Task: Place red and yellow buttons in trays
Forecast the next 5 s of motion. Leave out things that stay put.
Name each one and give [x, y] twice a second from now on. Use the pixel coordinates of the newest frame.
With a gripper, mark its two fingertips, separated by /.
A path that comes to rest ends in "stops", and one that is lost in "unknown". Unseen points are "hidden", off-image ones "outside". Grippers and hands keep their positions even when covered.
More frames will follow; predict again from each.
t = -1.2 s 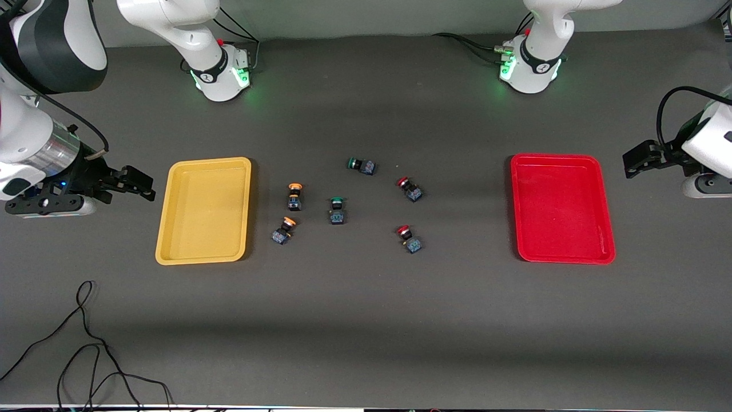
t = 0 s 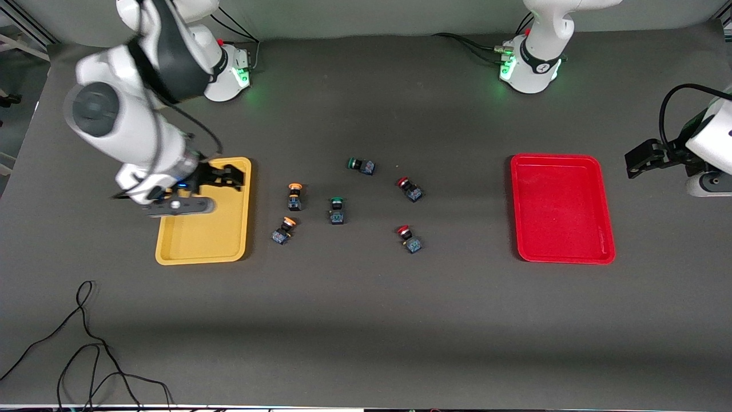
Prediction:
yellow-capped push button: [294, 197] [294, 197] [294, 197] [294, 197] [269, 195] [220, 193] [212, 200] hidden hidden [212, 200] [212, 200]
yellow-capped push button: [284, 230] [284, 230] [284, 230] [284, 230] [284, 230] [284, 230] [284, 230] [284, 230] [284, 230] [270, 230] [214, 229]
red-capped push button: [409, 189] [409, 189] [409, 189] [409, 189] [409, 189] [409, 189] hidden hidden hidden [513, 210] [562, 221]
robot's left gripper: [632, 174]/[686, 172] [631, 174]/[685, 172] [634, 175]/[688, 173] [584, 191]/[630, 190] [454, 215]/[489, 209] [413, 211]/[442, 201] [399, 200]/[425, 187] [406, 197]/[419, 191] [428, 199]/[441, 192] [534, 219]/[548, 210] [571, 228]/[584, 221]
robot's right gripper: [203, 190]/[240, 188] [250, 187]/[281, 188] [275, 197]/[304, 198] [285, 202]/[303, 202] [271, 199]/[282, 200] [207, 196]/[217, 197] [196, 204]/[222, 204] [247, 221]/[277, 224] [272, 233]/[297, 239] [280, 238]/[291, 241] [217, 234]/[230, 235]

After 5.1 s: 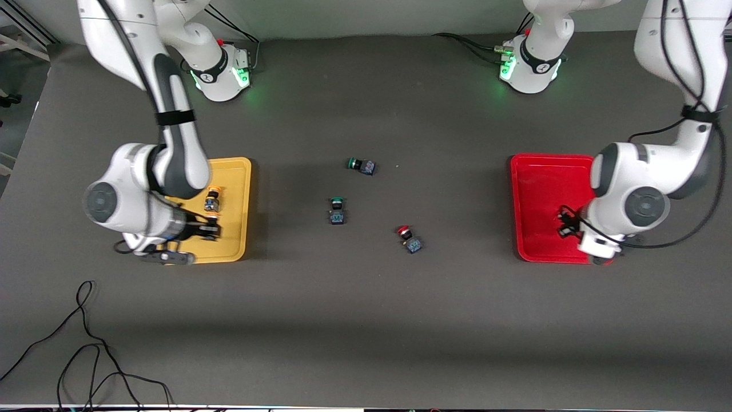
yellow-capped push button: [208, 229] [216, 230] [224, 231] stops
red-capped push button: [567, 222] hidden hidden hidden hidden [543, 207] stops
red-capped push button: [409, 239] [409, 239] [409, 239] hidden hidden hidden hidden [572, 246] [576, 219] [581, 193] [582, 195]
robot's left gripper: [566, 228]/[579, 221] [544, 212]/[557, 206] [536, 218]/[566, 205] [451, 254]/[478, 234] [405, 262]/[424, 238] [405, 256]/[420, 238] [417, 251]/[427, 240] [542, 259]/[556, 248] [589, 220]/[601, 211] [580, 203]/[597, 192] [607, 204]/[637, 186]
robot's right gripper: [208, 233]/[221, 234] [204, 231]/[220, 231] [164, 229]/[193, 231] [91, 197]/[129, 191] [79, 186]/[120, 179] [82, 188]/[123, 180] [84, 188]/[125, 181] [83, 189]/[125, 183] [80, 186]/[122, 181] [72, 183]/[115, 177] [70, 183]/[113, 177]

